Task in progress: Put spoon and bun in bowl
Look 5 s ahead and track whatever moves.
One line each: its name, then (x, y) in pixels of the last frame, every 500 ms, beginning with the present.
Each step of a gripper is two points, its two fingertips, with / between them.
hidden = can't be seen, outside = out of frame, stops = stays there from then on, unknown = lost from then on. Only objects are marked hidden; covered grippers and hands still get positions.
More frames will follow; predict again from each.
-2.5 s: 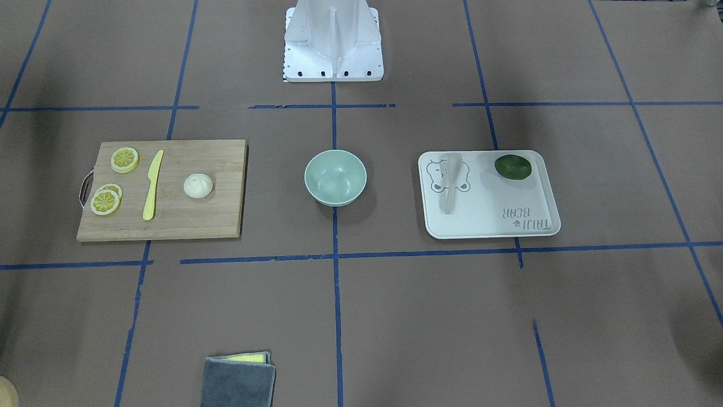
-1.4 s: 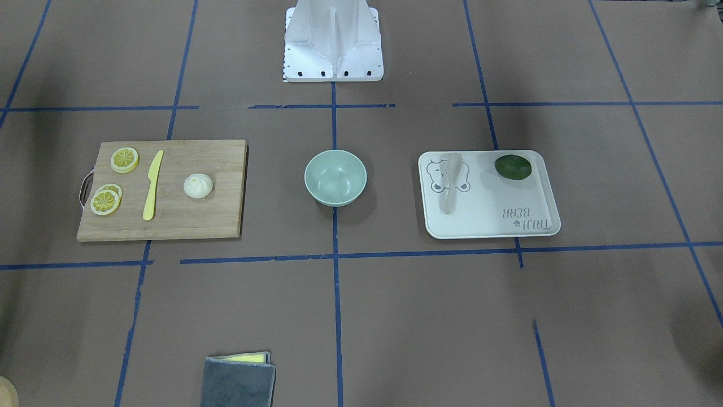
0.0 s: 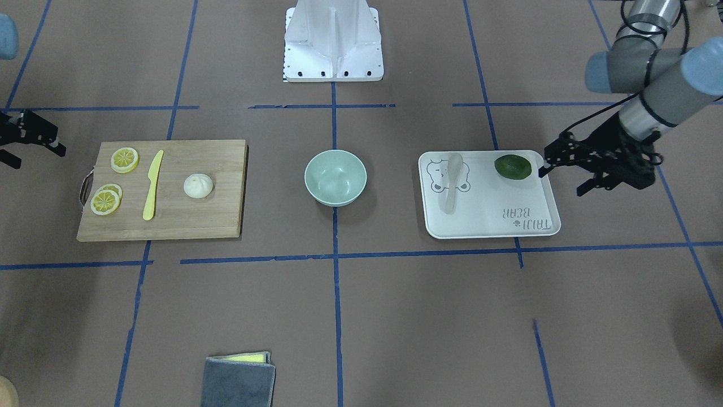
white spoon: (451, 181) (451, 181) (451, 181) (451, 181) (451, 181) (448, 180) (442, 177) (423, 173) (391, 179) (359, 186) (333, 191)
robot's left gripper: (577, 192)/(542, 174) (488, 205)/(450, 193) (473, 207)/(438, 198) (468, 205)/(436, 196) (465, 204)/(441, 197) (459, 200)/(437, 193) (439, 187)/(436, 186) (418, 181)/(416, 180) (369, 184)/(366, 183) (336, 200)/(334, 198) (343, 201)/(322, 190)
robot's right gripper: (63, 154)/(21, 165) (87, 147)/(47, 159) (91, 146)/(51, 158) (93, 146)/(52, 157) (97, 147)/(57, 155) (97, 148)/(57, 156) (97, 148)/(58, 156) (98, 148)/(59, 157) (99, 149)/(59, 157) (99, 149)/(59, 157) (120, 150)/(81, 158)

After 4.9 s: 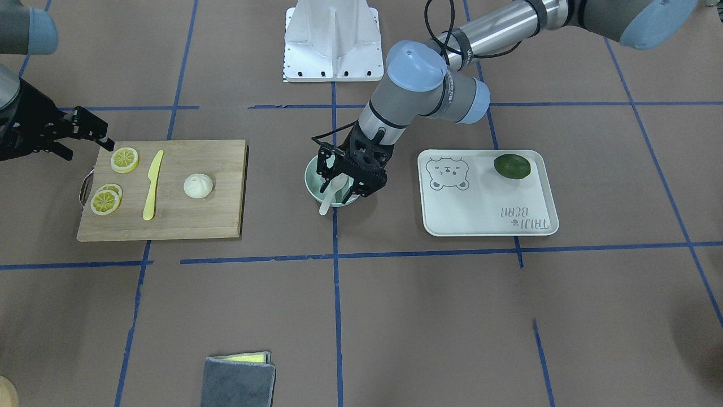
white round bun: (198, 185) (198, 185) (198, 185) (198, 185) (199, 186) (226, 179) (276, 164) (304, 160) (313, 166) (323, 172) (328, 175)
robot's left gripper: (339, 201)/(325, 194) (373, 195)/(335, 176) (397, 196)/(357, 180) (397, 196)/(357, 180) (398, 196)/(358, 181) (400, 197)/(360, 181) (453, 195)/(412, 177) (513, 191)/(472, 171) (520, 191)/(479, 171) (523, 191)/(482, 171) (581, 192)/(539, 173)
robot's right gripper: (112, 149)/(73, 157) (174, 156)/(135, 162) (216, 163)/(178, 167) (218, 176)/(180, 179) (213, 183)/(183, 185) (205, 184)/(201, 184) (262, 169)/(257, 170) (325, 151)/(322, 151) (335, 155)/(332, 155) (344, 156)/(313, 158) (273, 160)/(233, 160)

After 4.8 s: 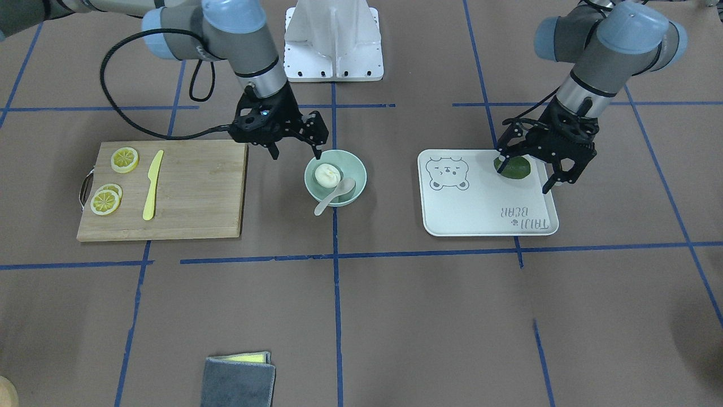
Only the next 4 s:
robot's left gripper: (540, 191)/(499, 172) (655, 194)/(607, 175) outside outside outside/(722, 125) outside/(722, 122) outside/(722, 125) outside outside
robot's right gripper: (319, 158)/(279, 158) (209, 167)/(166, 169) (78, 172)/(27, 179) outside outside stops

